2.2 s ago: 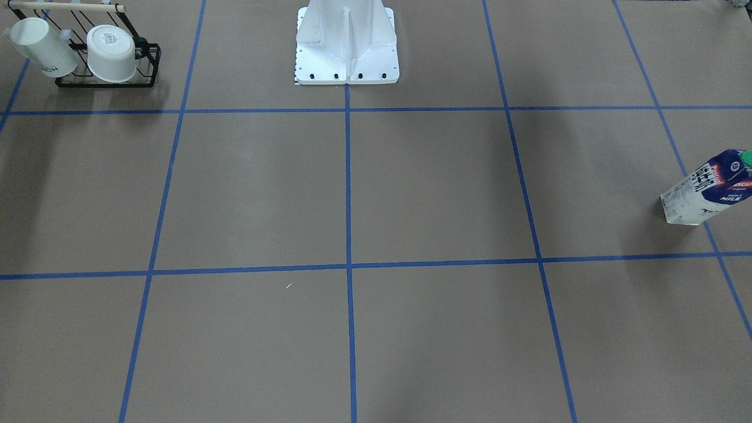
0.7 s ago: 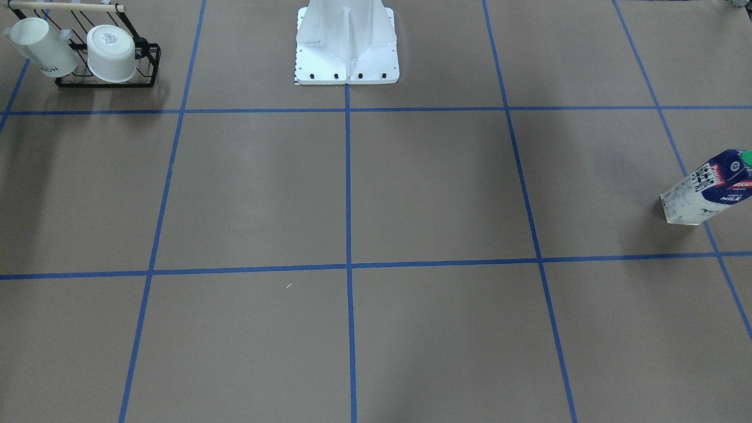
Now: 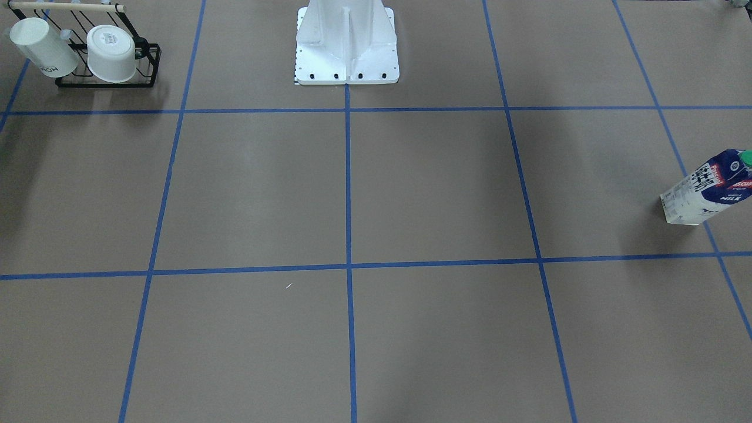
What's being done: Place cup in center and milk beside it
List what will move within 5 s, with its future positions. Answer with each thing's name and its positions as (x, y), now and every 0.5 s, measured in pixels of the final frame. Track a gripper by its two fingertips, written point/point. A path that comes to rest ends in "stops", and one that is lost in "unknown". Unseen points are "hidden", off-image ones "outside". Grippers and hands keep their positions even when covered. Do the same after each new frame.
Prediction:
white mug: hidden hidden hidden hidden hidden hidden hidden (318, 196) (344, 181) (351, 176) (350, 176)
robot's right gripper: outside outside outside outside outside (120, 231)/(118, 231) (262, 212)/(260, 212) (317, 179)/(315, 179) (335, 168)/(333, 168) (350, 171)/(321, 166) (304, 202)/(254, 197)

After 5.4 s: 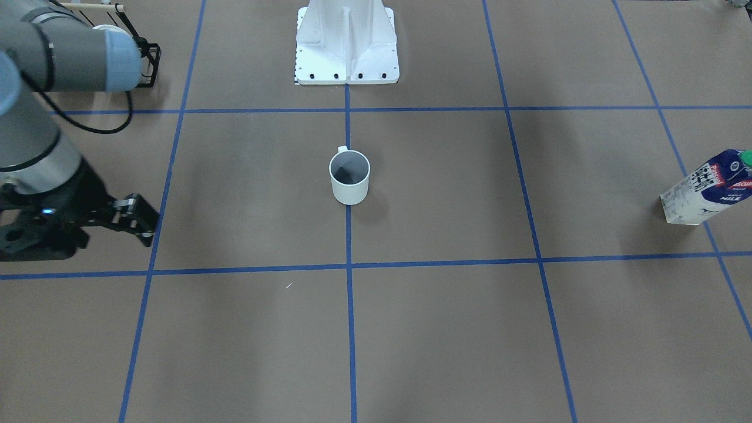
blue and white milk carton: (709, 188) (709, 188) (709, 188) (709, 188) (709, 188) (707, 188) (639, 184) (571, 179) (509, 175) (465, 169) (421, 163)
robot's left gripper: outside outside outside outside/(723, 162) outside/(719, 168) (743, 179)/(719, 175) (725, 165)/(703, 160) (648, 158)/(627, 154) (506, 153)/(484, 153) (416, 145)/(395, 146) (401, 146)/(379, 147)
robot's right gripper: (153, 243)/(94, 246) outside outside outside stops

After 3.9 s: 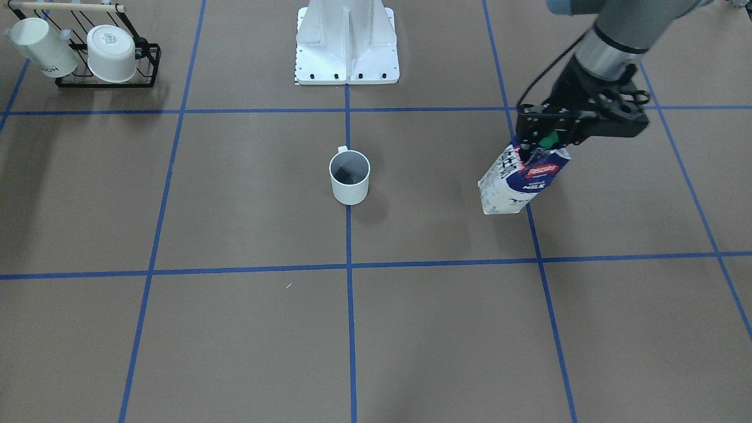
blue and white milk carton: (521, 176) (476, 170) (432, 165) (388, 159) stops
robot's left gripper: (544, 159)/(523, 159) (432, 145)/(410, 145) (401, 145)/(380, 145) (408, 147)/(373, 147) (424, 142)/(376, 142) (535, 164)/(482, 159) (684, 175)/(629, 171) outside/(748, 151) outside stops

